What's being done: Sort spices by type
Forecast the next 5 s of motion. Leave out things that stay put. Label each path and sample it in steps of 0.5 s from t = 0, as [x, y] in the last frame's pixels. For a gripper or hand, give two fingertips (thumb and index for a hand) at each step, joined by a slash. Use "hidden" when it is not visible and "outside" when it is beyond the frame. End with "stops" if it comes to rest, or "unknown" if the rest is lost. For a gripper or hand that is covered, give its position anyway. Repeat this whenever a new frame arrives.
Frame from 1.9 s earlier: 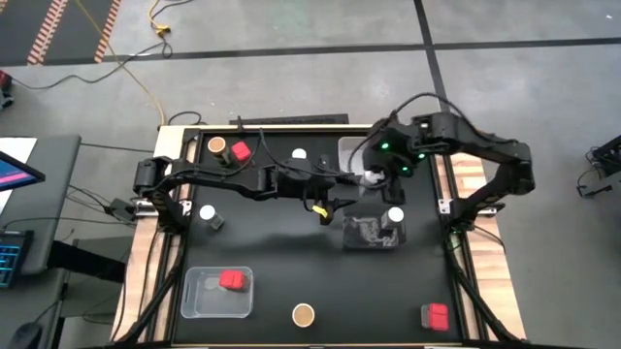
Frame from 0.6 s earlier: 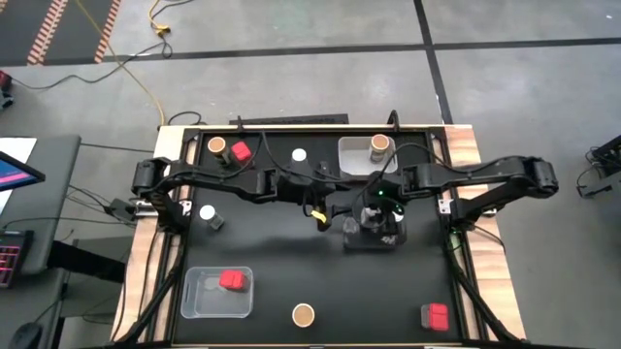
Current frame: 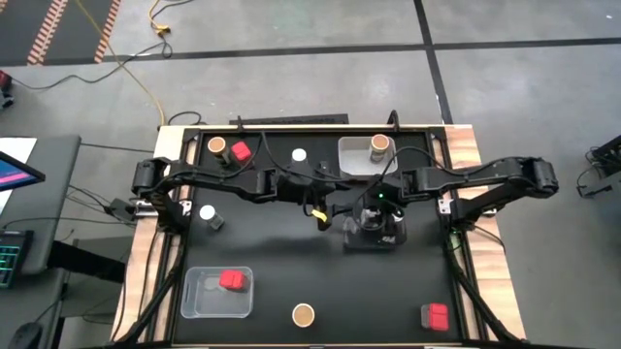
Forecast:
robot's left gripper: [353, 190]/[355, 209] [353, 190]/[355, 209] [353, 190]/[355, 209] [353, 191]/[355, 209] [353, 191]/[355, 209] [353, 191]/[355, 209] [353, 191]/[354, 210] [352, 189]/[355, 207] [321, 166]/[331, 177] [313, 150]/[319, 166] [283, 154]/[289, 170]
robot's right gripper: [369, 222]/[368, 208] [371, 222]/[370, 209] [371, 223]/[371, 209] [372, 223]/[371, 209] [372, 223]/[372, 209] [372, 225]/[372, 208] [372, 219]/[371, 201] [394, 199]/[397, 181] [410, 193]/[414, 177] [407, 193]/[411, 178] [395, 190]/[402, 177]

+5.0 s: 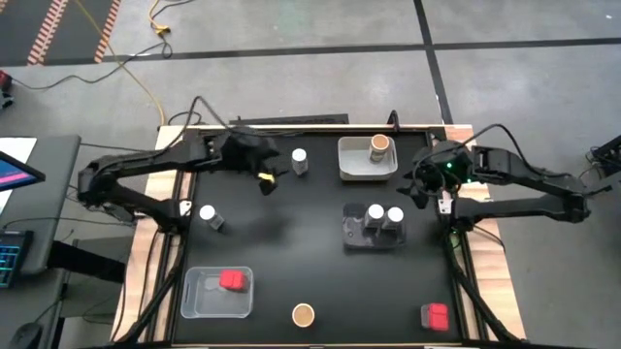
robot's left gripper: [283, 154]/[289, 170] [252, 151]/[259, 167] [248, 164]/[252, 181] [240, 147]/[248, 161] [223, 131]/[235, 139] [218, 131]/[229, 140] [216, 135]/[228, 142] [216, 134]/[228, 142] [237, 137]/[238, 151] [248, 146]/[240, 159] [249, 147]/[238, 157]

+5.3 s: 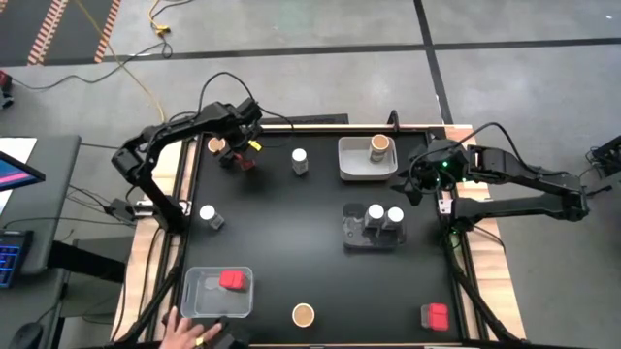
red-lidded spice tin: [244, 156] [245, 156] [247, 157] [251, 179] hidden [208, 275] [207, 278] [208, 277] [210, 277] [213, 279] hidden
human hand: [210, 347]/[219, 326] [209, 347]/[213, 333] [208, 347]/[207, 341] outside outside outside outside outside outside outside outside
robot's left gripper: [251, 146]/[240, 156] [250, 151]/[239, 160] [244, 153]/[237, 162] [249, 161]/[246, 174] [237, 219]/[237, 234] [205, 255]/[207, 271] [197, 270]/[196, 286] [204, 270]/[202, 285] [210, 273]/[208, 288] [209, 276]/[207, 290] [206, 276]/[204, 291]

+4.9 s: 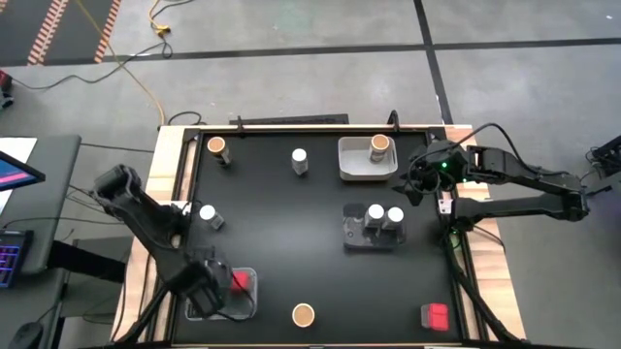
robot's left gripper: [207, 278]/[205, 294] [211, 280]/[209, 295] [217, 279]/[214, 294] [216, 276]/[214, 290] [215, 273]/[212, 290] [216, 274]/[214, 291] [217, 274]/[214, 292] [213, 270]/[211, 287] [212, 267]/[207, 289] [210, 268]/[207, 291] [229, 269]/[224, 294]

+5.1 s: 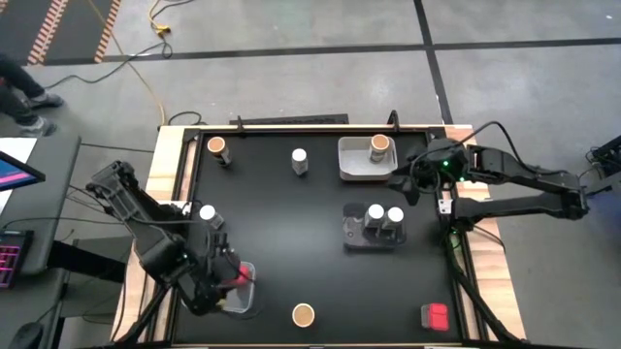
robot's left gripper: [238, 263]/[236, 288] [279, 223]/[281, 248] [270, 213]/[271, 235] [260, 210]/[261, 231] stops
robot's right gripper: [385, 186]/[392, 173] [364, 196]/[366, 178] [351, 225]/[352, 203] [341, 255]/[341, 233] [340, 261]/[340, 232] [349, 255]/[355, 229] [335, 282]/[331, 253] [311, 316]/[303, 286] [301, 332]/[291, 303] [305, 332]/[296, 304] [305, 331]/[297, 303]

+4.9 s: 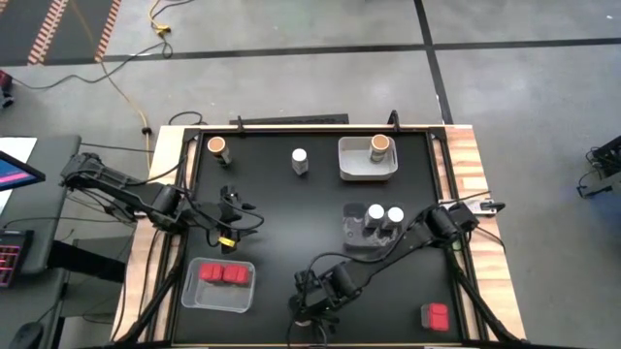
tan-lidded spice jar: hidden hidden hidden hidden hidden [369, 158] [360, 148] stops
robot's left gripper: [257, 210]/[258, 231] [257, 210]/[258, 231] [257, 210]/[258, 231] [257, 210]/[259, 230] [259, 206]/[262, 227] [260, 196]/[266, 216] stops
robot's right gripper: [307, 331]/[299, 303] [303, 328]/[296, 303] [303, 324]/[297, 301] [312, 282]/[309, 258] [350, 208]/[353, 185] [365, 165]/[368, 147] [355, 155]/[356, 139] stops

